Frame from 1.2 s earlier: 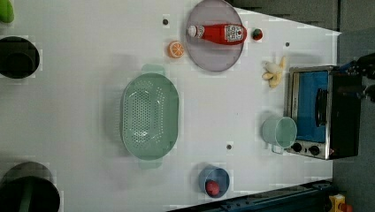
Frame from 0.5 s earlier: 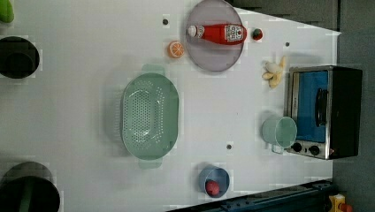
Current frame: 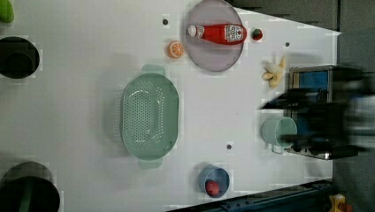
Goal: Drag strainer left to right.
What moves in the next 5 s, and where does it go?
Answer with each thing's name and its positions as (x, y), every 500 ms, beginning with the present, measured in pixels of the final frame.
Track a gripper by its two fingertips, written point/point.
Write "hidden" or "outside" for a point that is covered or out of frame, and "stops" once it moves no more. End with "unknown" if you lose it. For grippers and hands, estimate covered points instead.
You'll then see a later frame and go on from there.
green oval strainer: (150, 117) (150, 117) (150, 117) (155, 117) (165, 118) (179, 118) (201, 113) (219, 111) (234, 111) (245, 111) (247, 112)
black robot gripper: (260, 108)/(278, 138) (197, 111)/(210, 142) (159, 109)/(167, 140) (163, 103)/(167, 133) (171, 105)/(175, 133) (183, 106)/(186, 132) (208, 101)/(209, 126) (226, 99)/(226, 123) (238, 99)/(239, 123) (250, 98)/(252, 121) (261, 95)/(268, 119)

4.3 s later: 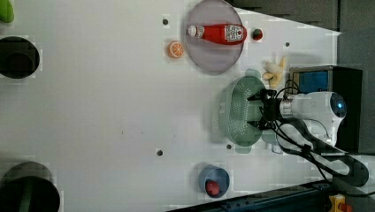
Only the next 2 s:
black robot gripper: (247, 99)/(247, 122) (257, 96)/(262, 120) (268, 93)/(278, 117) (313, 94)/(321, 119) (369, 97)/(373, 121)

